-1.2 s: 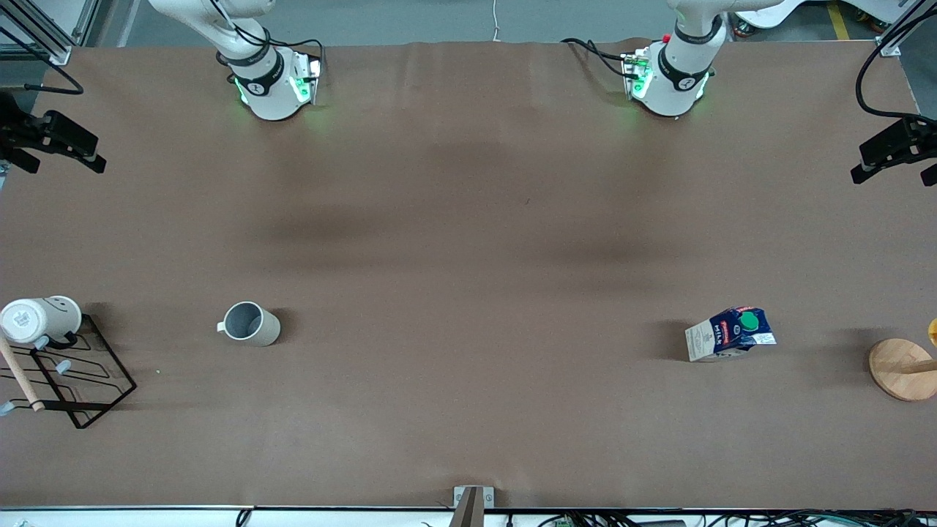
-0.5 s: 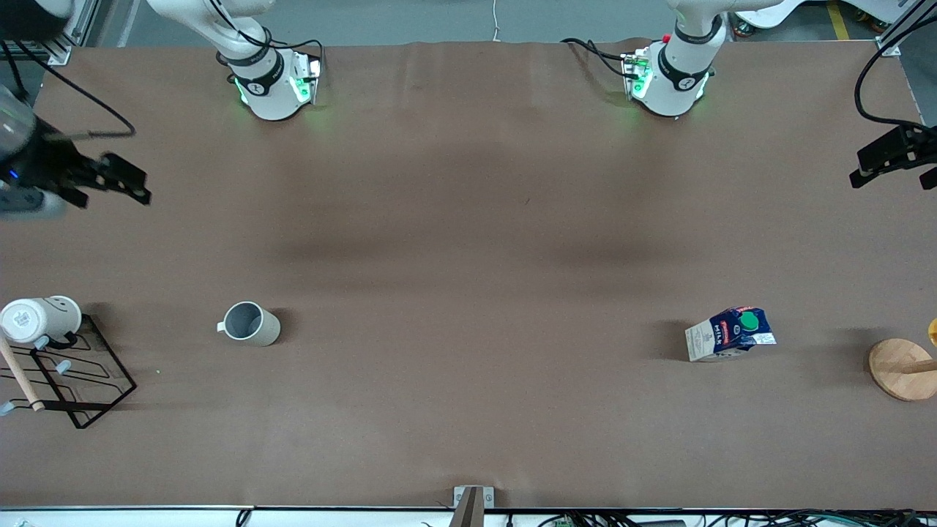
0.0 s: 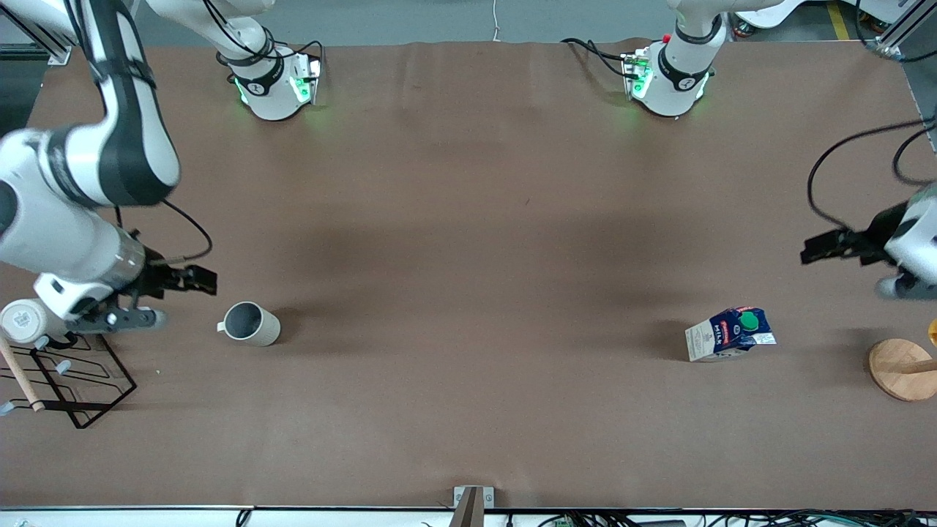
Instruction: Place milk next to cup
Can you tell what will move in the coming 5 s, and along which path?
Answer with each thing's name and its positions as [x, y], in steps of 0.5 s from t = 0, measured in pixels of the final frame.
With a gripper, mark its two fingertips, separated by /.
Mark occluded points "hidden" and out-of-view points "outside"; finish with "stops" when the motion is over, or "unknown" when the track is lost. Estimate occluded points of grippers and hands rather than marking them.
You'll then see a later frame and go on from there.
grey mug: [250, 324] [250, 324] [250, 324] [251, 324] [257, 326] [267, 328] [338, 317] [405, 309] [431, 308] stops
blue and white milk carton: [729, 335] [729, 335] [729, 335] [729, 336] [726, 338] [722, 342] [698, 343] [657, 330] [602, 308] [549, 287] [524, 272]
robot's left gripper: [806, 258]/[861, 259] [755, 324]/[802, 323] [734, 332]/[780, 330] [726, 335]/[766, 334] [728, 336]/[754, 335] [724, 340]/[746, 340] [704, 340]/[726, 340] [658, 330]/[680, 329] [606, 303]/[628, 301] [543, 274]/[566, 272] [521, 260]/[543, 259]
robot's right gripper: [162, 292]/[211, 289] [219, 333]/[261, 330] [233, 327]/[273, 325] [249, 324]/[286, 323] [272, 324]/[279, 324] [268, 327]/[271, 327] [348, 314]/[350, 314] [432, 297]/[434, 297] [443, 306]/[445, 307] [439, 304]/[453, 307] [423, 305]/[462, 315]

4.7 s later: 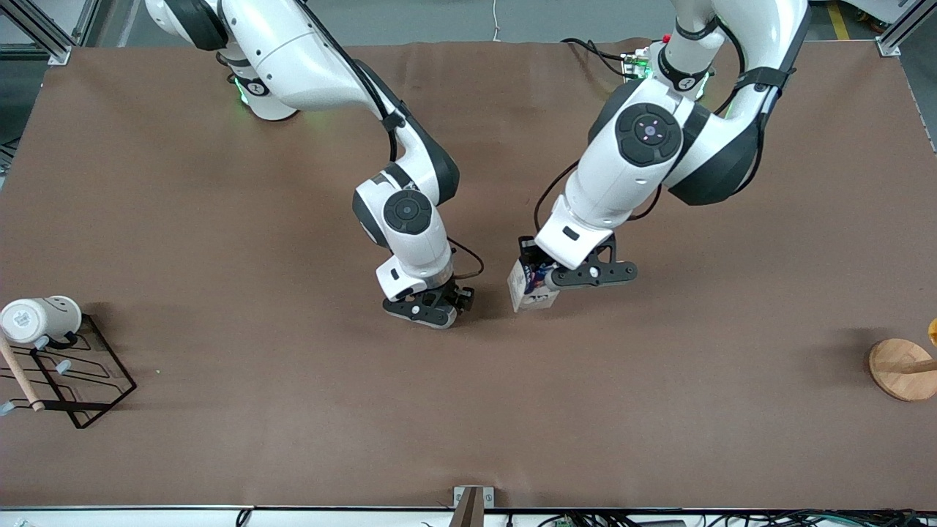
blue and white milk carton: [534, 280] [515, 266] [486, 252] [457, 238] [447, 241] [444, 247] stops
robot's left gripper: [532, 267]/[555, 266] [508, 251]/[530, 250] [479, 239]/[501, 238] [444, 219]/[465, 220] [435, 227]/[455, 228] [433, 236]/[452, 238] [428, 235]/[452, 237] [414, 233]/[457, 235] [452, 250]/[504, 243] [602, 296]/[648, 271] [728, 290]/[781, 269]
robot's right gripper: [431, 303]/[459, 310] [412, 304]/[452, 317] [282, 295]/[326, 307] [111, 270]/[159, 273] [53, 216]/[109, 214] [44, 193]/[102, 190] stops

